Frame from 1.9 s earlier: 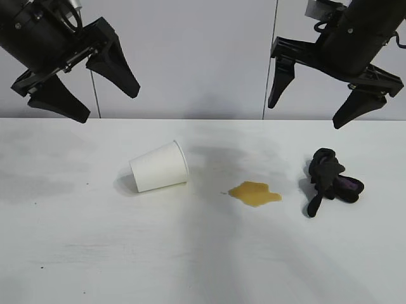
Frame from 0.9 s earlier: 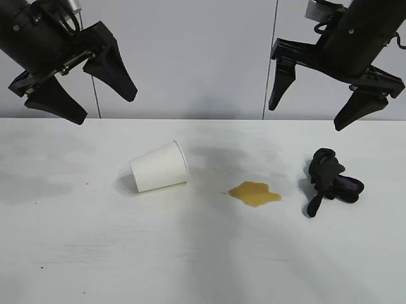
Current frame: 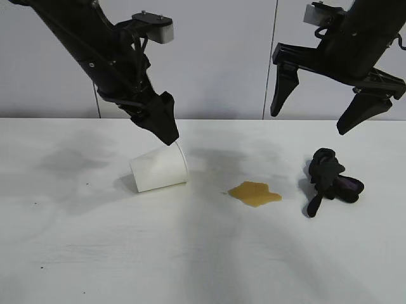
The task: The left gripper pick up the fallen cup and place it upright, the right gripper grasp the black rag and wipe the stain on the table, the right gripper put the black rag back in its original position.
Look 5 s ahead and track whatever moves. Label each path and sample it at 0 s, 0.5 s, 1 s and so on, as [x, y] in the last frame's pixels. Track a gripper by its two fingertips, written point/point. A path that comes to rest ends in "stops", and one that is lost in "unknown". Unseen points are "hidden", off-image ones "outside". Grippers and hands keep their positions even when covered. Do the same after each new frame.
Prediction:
white paper cup: [160, 167] [160, 167] [159, 167] [159, 166] [182, 154] [154, 123] [149, 110] [152, 118] [150, 154] [147, 174] [130, 181]
robot's left gripper: [153, 130]/[174, 147] [165, 161]/[180, 182] [169, 169]/[184, 191] [173, 170]/[184, 185] [199, 154]/[211, 166] [176, 124]/[183, 127] [167, 98]/[169, 103] [169, 107]/[170, 120] [168, 138]/[169, 152] [163, 164]/[163, 182] [162, 162]/[164, 185]
robot's right gripper: [287, 121]/[329, 132] [287, 121]/[330, 133] [288, 122]/[331, 133] [288, 123]/[330, 134] [289, 124]/[332, 134] [288, 115]/[330, 125] [288, 112]/[330, 123] [288, 111]/[329, 121] [287, 110]/[329, 120] [286, 107]/[327, 117] [286, 107]/[327, 117]

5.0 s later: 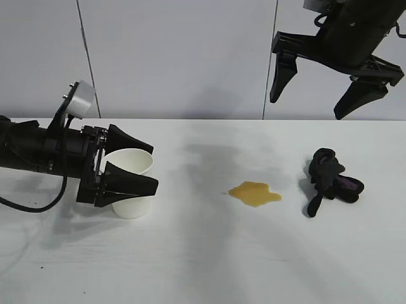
black rag: [332, 181] [332, 181] [332, 181] [332, 181] [332, 181] [332, 181] [313, 174] [280, 163] [247, 152] [256, 188] [298, 182]
robot's left gripper: [162, 162]/[164, 185] [151, 114]/[163, 117] [116, 96]/[147, 89] [102, 110]/[136, 102] [103, 109]/[137, 101] [102, 112]/[137, 101] [102, 112]/[137, 101] [102, 112]/[137, 101] [102, 112]/[137, 101] [99, 114]/[135, 104] [99, 115]/[135, 104]
robot's right gripper: [286, 107]/[327, 117] [286, 107]/[327, 117] [286, 107]/[327, 117] [328, 119]/[372, 123] [343, 136]/[386, 141] [332, 161]/[371, 167] [321, 189]/[341, 194] [321, 175]/[328, 177] [246, 154]/[253, 155] [235, 203]/[242, 204] [297, 190]/[303, 191]

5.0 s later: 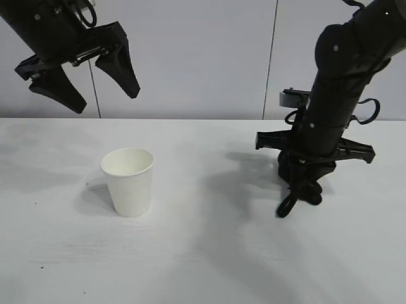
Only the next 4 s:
black rag: [298, 182] [303, 186] [315, 186] [328, 184] [279, 199] [294, 191] [301, 189] stops
robot's right gripper: [297, 190]/[303, 191] [246, 204]/[253, 204] [281, 197]/[288, 197] [328, 196]/[335, 197] [273, 206]/[279, 207] [290, 202]/[296, 202] [298, 201]/[305, 201] [285, 147]/[326, 154] [317, 115]/[358, 126]

